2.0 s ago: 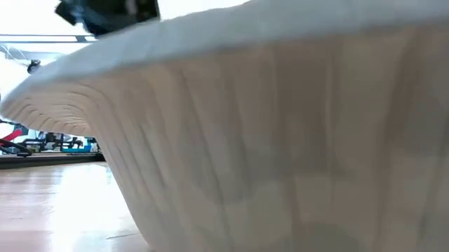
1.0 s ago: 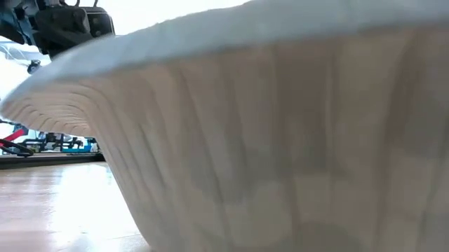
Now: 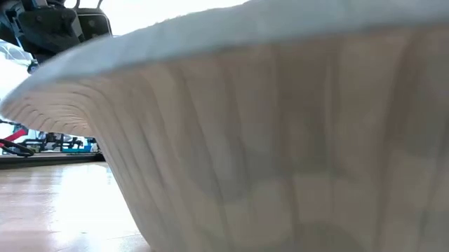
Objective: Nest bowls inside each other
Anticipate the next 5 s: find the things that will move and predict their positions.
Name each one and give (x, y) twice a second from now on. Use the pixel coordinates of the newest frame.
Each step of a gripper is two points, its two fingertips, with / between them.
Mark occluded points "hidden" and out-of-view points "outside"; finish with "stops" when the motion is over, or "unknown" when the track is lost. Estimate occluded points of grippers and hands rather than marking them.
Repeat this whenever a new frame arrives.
left black gripper: (91, 109)/(91, 122) (91, 112)/(91, 125) (93, 115)/(93, 126) (93, 115)/(93, 126) (94, 114)/(94, 125) (97, 111)/(97, 123) (98, 111)/(98, 122) (98, 111)/(98, 122) (98, 111)/(98, 122) (71, 111)/(74, 122) (18, 112)/(25, 122)

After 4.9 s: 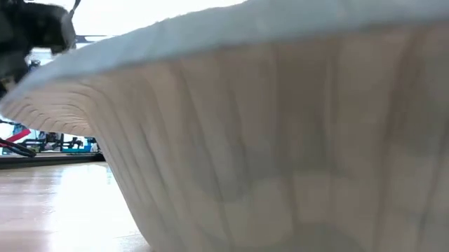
left black gripper: (18, 112)/(25, 122) outside outside outside outside (63, 53)/(67, 42) (133, 67)/(136, 60) (203, 80)/(206, 77) (205, 98)/(207, 95) (206, 115)/(209, 112) (206, 126)/(211, 117)

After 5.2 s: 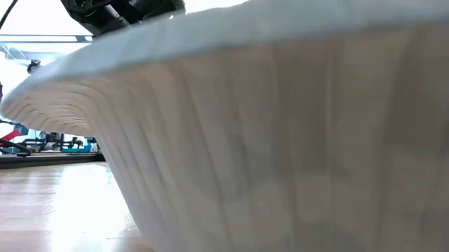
paper bowl with blue patterned rim: (288, 133) (288, 133) (288, 133) (288, 133) (274, 128) (254, 122) (253, 83) (266, 15) (265, 79) (286, 106) (276, 137)
left black gripper: (206, 127)/(213, 115) (193, 85)/(204, 67) (143, 73)/(154, 78) (89, 79)/(102, 94) outside outside outside (55, 81)/(73, 96) (65, 73)/(82, 92) (74, 70)/(89, 88) (74, 70)/(89, 88)
right black gripper: outside outside outside outside outside outside outside (345, 34)/(349, 41) (315, 64)/(320, 68) (319, 91)/(324, 95) (319, 116)/(325, 119)

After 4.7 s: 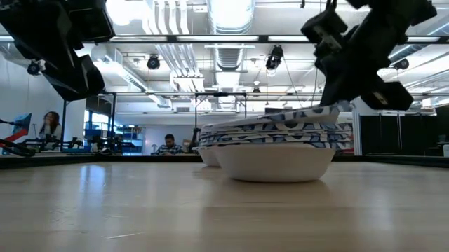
paper bowl with blue patterned rim: (226, 155) (226, 155) (226, 155) (226, 155) (226, 155) (226, 155) (226, 155) (226, 155) (225, 152) (234, 133) (253, 88)
left black gripper: (74, 70)/(89, 88) (74, 70)/(89, 88) (78, 68)/(92, 86) (78, 68)/(92, 86) (78, 68)/(92, 86) (80, 70)/(93, 87) (96, 69)/(105, 87) (129, 61)/(129, 83) (140, 52)/(137, 73) (142, 46)/(139, 68) (138, 44)/(138, 66)
right black gripper: (320, 109)/(326, 113) (318, 122)/(325, 125) (304, 110)/(334, 109) (302, 109)/(326, 108) (300, 113)/(313, 114) (272, 109)/(283, 112) (260, 111)/(265, 120) (260, 137)/(264, 150) (247, 143)/(251, 155) (251, 130)/(255, 137) (263, 78)/(266, 85)

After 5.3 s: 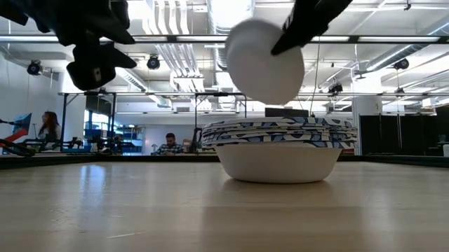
paper bowl with blue patterned rim: (265, 62) (250, 28) (239, 44) (259, 70) (282, 97) (285, 115) (281, 137) (281, 137) (281, 137) (282, 137) (285, 141)
left black gripper: (135, 43)/(137, 65) (118, 41)/(125, 64) (77, 66)/(90, 84) (72, 64)/(89, 85) (72, 64)/(89, 85) (72, 65)/(90, 85) (74, 67)/(91, 85) (78, 67)/(94, 86) (131, 71)/(142, 90) (184, 75)/(191, 93) (217, 96)/(219, 111)
right black gripper: (269, 48)/(272, 54) (283, 22)/(288, 29) (276, 54)/(280, 62) (296, 79)/(300, 86) (318, 103)/(322, 111) (310, 89)/(311, 94) (286, 27)/(281, 25) (304, 87)/(283, 48) (312, 95)/(306, 64) (320, 103)/(330, 81) (329, 116)/(353, 107)

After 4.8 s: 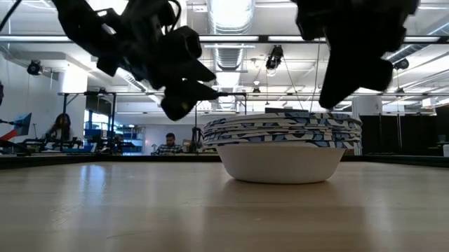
paper bowl with blue patterned rim: (281, 143) (287, 147) (290, 143) (290, 143) (292, 143) (294, 142) (297, 143) (283, 153) (267, 155) (266, 148) (266, 147)
paper bowl with blue patterned rim: (281, 147) (287, 150) (289, 148) (289, 148) (292, 147) (294, 147) (296, 148) (283, 156) (266, 157) (266, 150) (266, 150)
paper bowl with blue patterned rim: (283, 137) (288, 143) (290, 138) (291, 138) (293, 137) (295, 136) (297, 139) (283, 150) (267, 153) (266, 145) (266, 144)
stack of paper bowls with blue patterned rims: (281, 155) (286, 157) (288, 156) (289, 156) (291, 156) (292, 157) (295, 157) (281, 163) (265, 162) (265, 156) (265, 156)
left black gripper: (216, 78)/(220, 95) (221, 100)/(222, 114) (238, 39)/(243, 62) (261, 35)/(268, 63) (253, 61)/(252, 87) (244, 87)/(237, 110) (234, 113)/(221, 131) (224, 126)/(207, 142) (222, 134)/(205, 145) (224, 118)/(202, 124) (223, 17)/(197, 46)
right black gripper: (324, 108)/(344, 91) (331, 121)/(361, 116) (318, 109)/(354, 97) (308, 114)/(342, 122) (319, 108)/(350, 117) (330, 101)/(358, 112) (333, 105)/(361, 115) (320, 120)/(354, 127) (286, 130)/(319, 130) (283, 113)/(314, 105) (279, 35)/(289, 33)

